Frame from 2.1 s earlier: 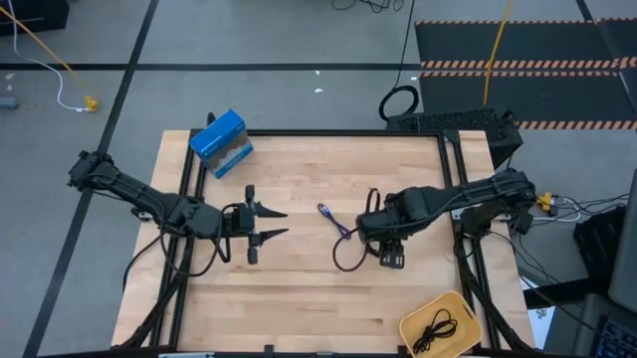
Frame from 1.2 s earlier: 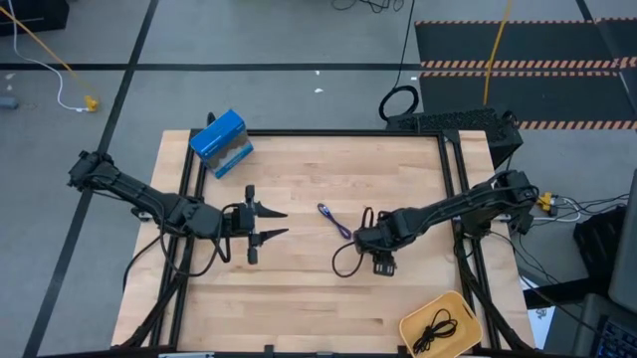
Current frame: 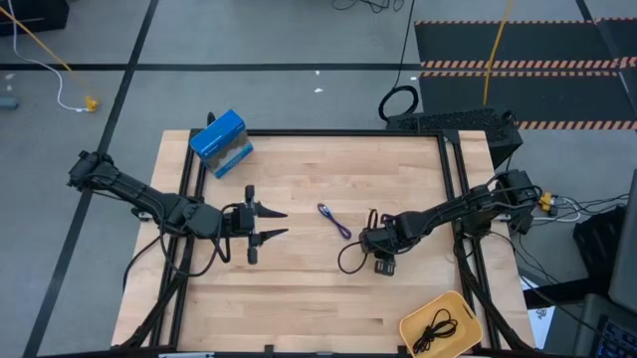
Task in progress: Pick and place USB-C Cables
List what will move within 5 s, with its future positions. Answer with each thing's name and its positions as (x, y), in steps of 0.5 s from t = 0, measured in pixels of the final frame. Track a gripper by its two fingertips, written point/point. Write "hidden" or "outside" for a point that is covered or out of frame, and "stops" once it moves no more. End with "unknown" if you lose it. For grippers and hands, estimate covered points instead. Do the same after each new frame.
robot's right gripper: (376, 254)/(377, 249) (376, 252)/(376, 250) (372, 257)/(372, 255) (375, 262)/(376, 259) (385, 268)/(385, 266) (404, 284)/(404, 282) (428, 310)/(429, 308) (451, 332)/(452, 330) (446, 342)/(448, 340) (439, 333)/(441, 332) (436, 335)/(437, 333)

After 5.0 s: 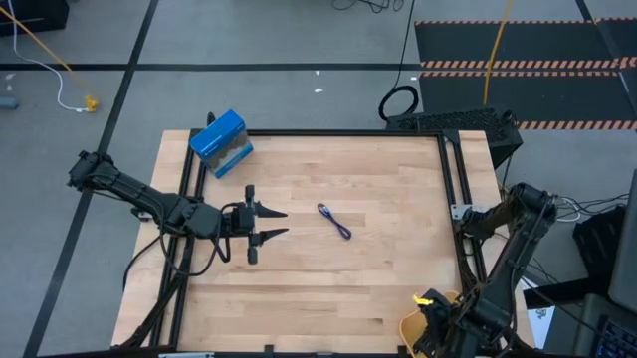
robot's right gripper: (436, 335)/(437, 333) (433, 337)/(435, 335) (430, 334)/(433, 332) (427, 339)/(432, 333) (426, 340)/(433, 333) (434, 330)/(441, 322) (424, 306)/(430, 298) (407, 279)/(411, 270) (391, 251)/(394, 241) (376, 236)/(380, 227) (373, 235)/(377, 226)

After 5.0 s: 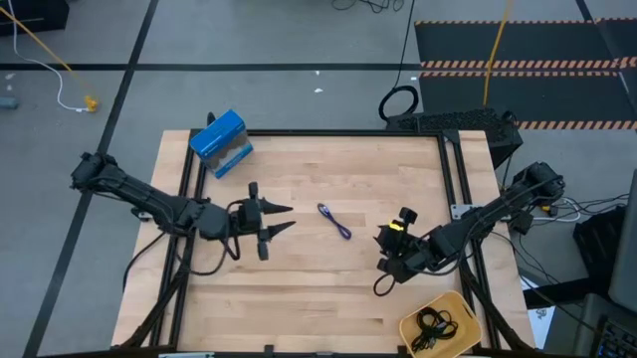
robot's left gripper: (294, 209)/(296, 221) (300, 209)/(303, 221) (310, 215)/(310, 228) (314, 221)/(312, 234) (317, 221)/(316, 233) (327, 225)/(325, 237) (330, 230)/(327, 240) (335, 219)/(332, 228) (335, 215)/(332, 224) (333, 217)/(331, 224) (333, 220)/(332, 222)
robot's right gripper: (373, 235)/(377, 226) (362, 242)/(365, 232) (364, 243)/(367, 233) (365, 253)/(366, 243) (361, 238)/(365, 228) (359, 239)/(362, 229) (359, 239)/(362, 229) (359, 239)/(362, 229) (359, 242)/(362, 232) stops

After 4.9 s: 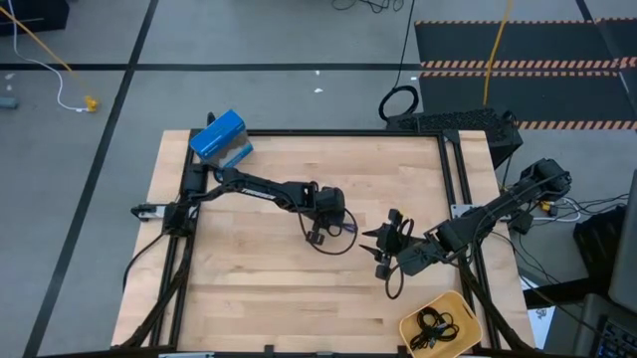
blue USB-C cable: (336, 221) (338, 224) (342, 235) (331, 234) (307, 233) (313, 231) (319, 230) (328, 233) (331, 231) stops
robot's left gripper: (332, 221)/(332, 222) (333, 224)/(333, 225) (336, 232)/(335, 233) (324, 231)/(324, 232) (297, 230)/(297, 231) (312, 229)/(312, 231) (322, 228)/(322, 231) (331, 231)/(331, 234) (334, 230)/(334, 232) stops
robot's right gripper: (359, 243)/(362, 233) (359, 251)/(361, 241) (359, 251)/(361, 241) (362, 252)/(364, 242) (363, 254)/(365, 244) (360, 248)/(362, 237) (347, 241)/(351, 224) (337, 241)/(340, 221) (337, 239)/(339, 222) (336, 231)/(337, 222) (335, 229)/(335, 226)

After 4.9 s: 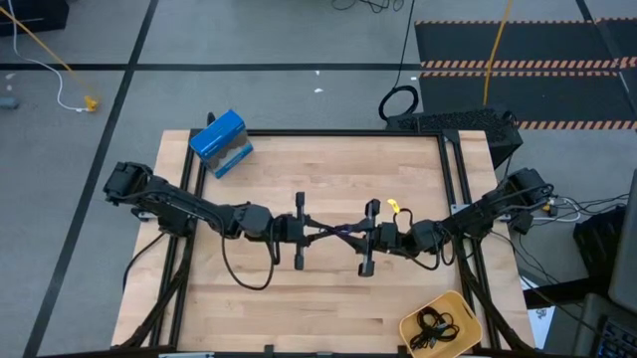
blue USB-C cable: (334, 232) (336, 233) (355, 247) (373, 259) (394, 265) (428, 284) hidden hidden hidden hidden hidden
robot's left gripper: (336, 231)/(336, 233) (335, 228)/(335, 241) (324, 235)/(323, 249) stops
robot's right gripper: (335, 229)/(336, 225) (334, 231)/(334, 229) (346, 248)/(346, 247) (370, 257)/(370, 255) (391, 264)/(391, 263) (418, 289)/(418, 287) (431, 296)/(431, 294) (434, 307)/(434, 305) (428, 329)/(428, 328) (431, 338)/(431, 336) (428, 340)/(428, 338)

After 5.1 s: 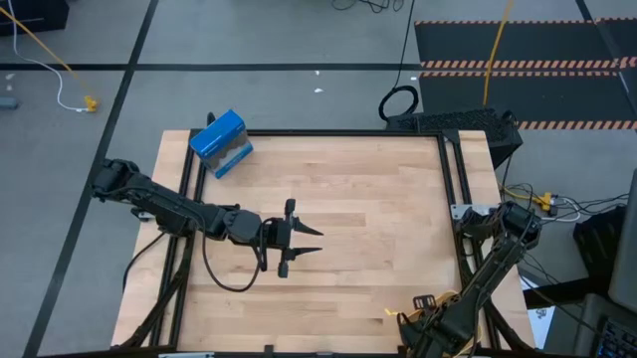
robot's left gripper: (324, 235)/(322, 249) (324, 235)/(322, 249) (324, 230)/(324, 243) (323, 214)/(323, 227) (320, 199)/(321, 213) (317, 194)/(319, 206) (308, 201)/(308, 212) (300, 204)/(300, 212) (289, 207)/(289, 207) (272, 207)/(272, 208) (265, 213)/(265, 213)
robot's right gripper: (428, 340)/(428, 338) (435, 346)/(432, 333) (423, 326)/(419, 312) (404, 276)/(404, 263) (397, 240)/(397, 235) (392, 225)/(392, 224) (389, 224)/(389, 224) stops

